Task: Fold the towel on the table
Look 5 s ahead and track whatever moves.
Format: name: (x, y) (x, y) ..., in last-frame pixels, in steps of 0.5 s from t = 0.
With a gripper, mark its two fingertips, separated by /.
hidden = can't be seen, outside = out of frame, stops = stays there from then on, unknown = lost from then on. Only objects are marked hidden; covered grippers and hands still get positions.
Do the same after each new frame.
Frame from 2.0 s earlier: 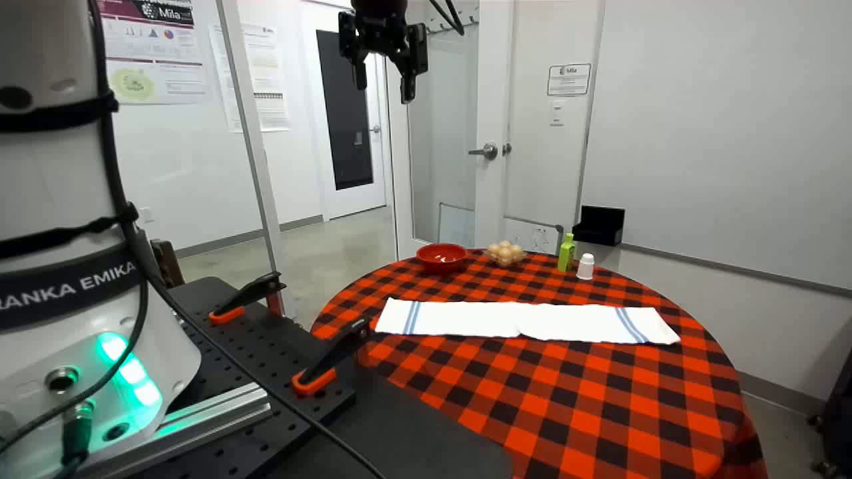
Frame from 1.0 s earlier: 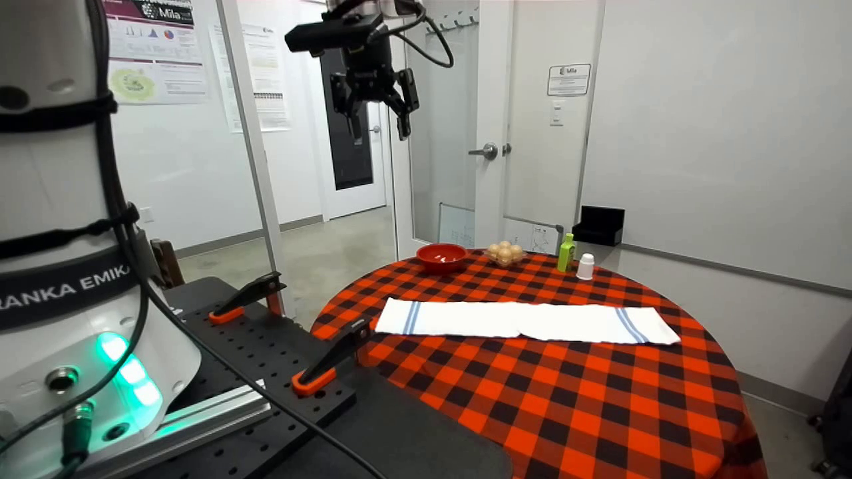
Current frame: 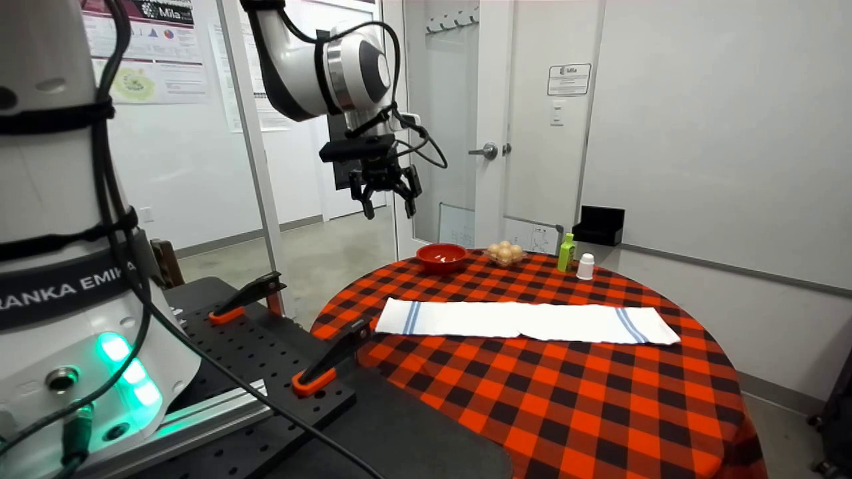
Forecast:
white towel with blue stripes: (527, 321) (527, 321) (527, 321) (527, 321) (527, 321) (527, 321) (527, 321) (527, 321) (518, 317) (481, 304) (445, 292)
gripper: (410, 217)/(373, 218) (390, 261)/(354, 261) (399, 283)/(364, 286) (394, 297)/(362, 300) (395, 301)/(363, 303) (403, 306)/(371, 310) (406, 311)/(374, 317) (406, 314)/(374, 320) (396, 320)/(383, 322) (376, 296)/(374, 297) (356, 238)/(354, 238)

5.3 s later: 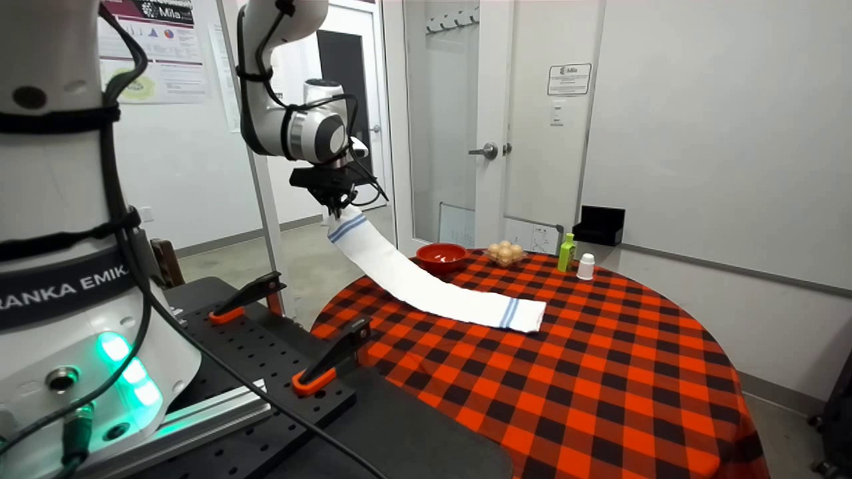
white towel with blue stripes: (426, 285) (415, 276) (406, 269) (417, 281) (430, 287) (434, 290) (436, 291) (437, 290) (439, 291) stops
gripper: (335, 218)/(334, 218) (326, 189)/(324, 188) (364, 191)/(362, 191) (391, 220)/(389, 220) (424, 239)/(422, 239) (424, 250)/(422, 249) (441, 248)/(439, 248) (442, 233)/(440, 233) (449, 240)/(447, 240) (461, 248)/(459, 248) (458, 265)/(456, 265)

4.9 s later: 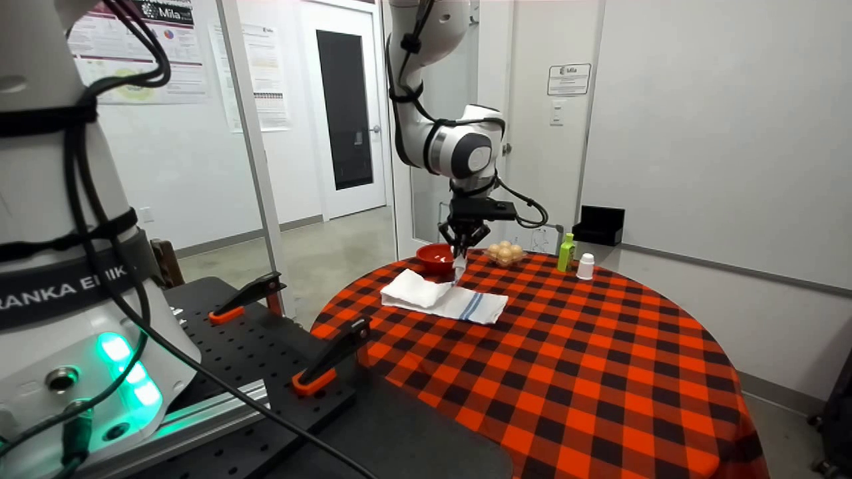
gripper: (460, 260)/(458, 260) (457, 272)/(455, 272) (473, 276)/(471, 276) (479, 297)/(478, 297) (482, 289)/(480, 289) (487, 274)/(485, 274) (488, 277)/(486, 277) (488, 289)/(486, 289) (488, 305)/(478, 304) (503, 302)/(474, 299) (519, 290)/(485, 287)

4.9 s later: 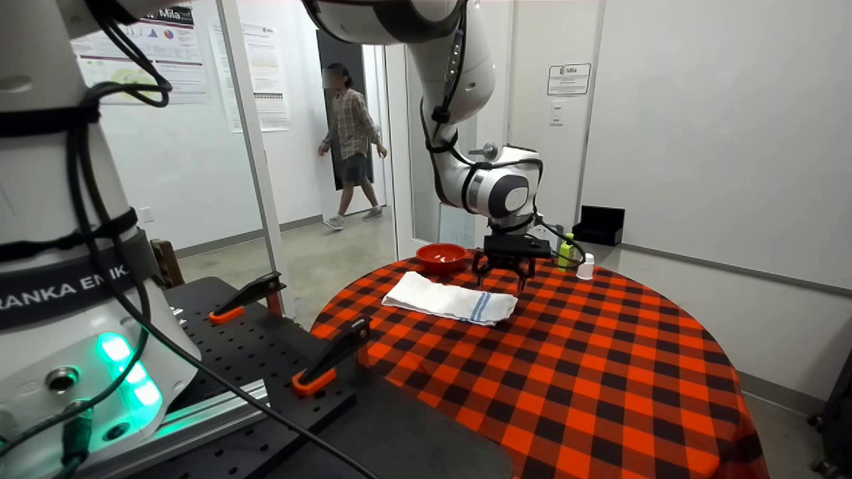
gripper: (517, 291)/(482, 289) (519, 293)/(484, 287) (513, 308)/(478, 300) (513, 312)/(478, 303) (507, 318)/(473, 306) (503, 317)/(470, 304) (502, 317)/(468, 303) (502, 318)/(469, 303) (504, 316)/(472, 302) (504, 316)/(472, 302) (497, 315)/(480, 308)

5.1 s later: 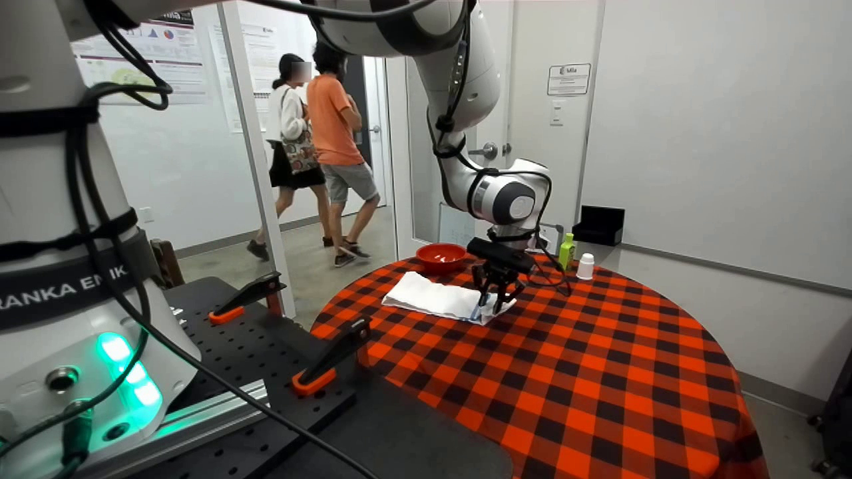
gripper: (496, 315)/(483, 309) (493, 312)/(490, 311) (500, 308)/(497, 307) (499, 310)/(496, 308) (500, 314)/(497, 312) (499, 317)/(494, 315) (508, 317)/(485, 309) (512, 315)/(479, 303) stops

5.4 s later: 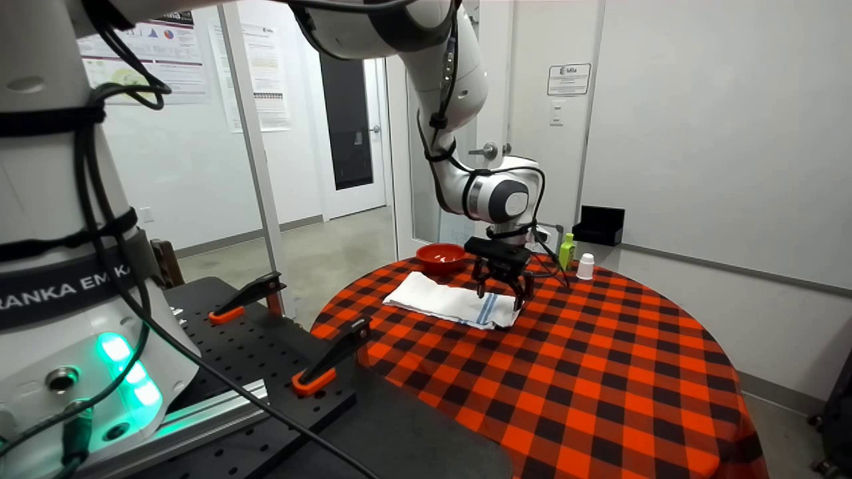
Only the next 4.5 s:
white towel with blue stripes: (453, 301) (451, 301) (451, 301) (453, 301) (459, 301) (466, 301) (470, 302) (481, 303) (503, 299) (516, 297)
gripper: (516, 310)/(483, 299) (515, 327)/(483, 315) (511, 327)/(492, 320) (506, 323)/(500, 321) (513, 322)/(508, 320) (521, 320)/(514, 317) (524, 319)/(521, 317) (537, 312)/(533, 311) (558, 290)/(554, 289) (565, 269)/(562, 269)

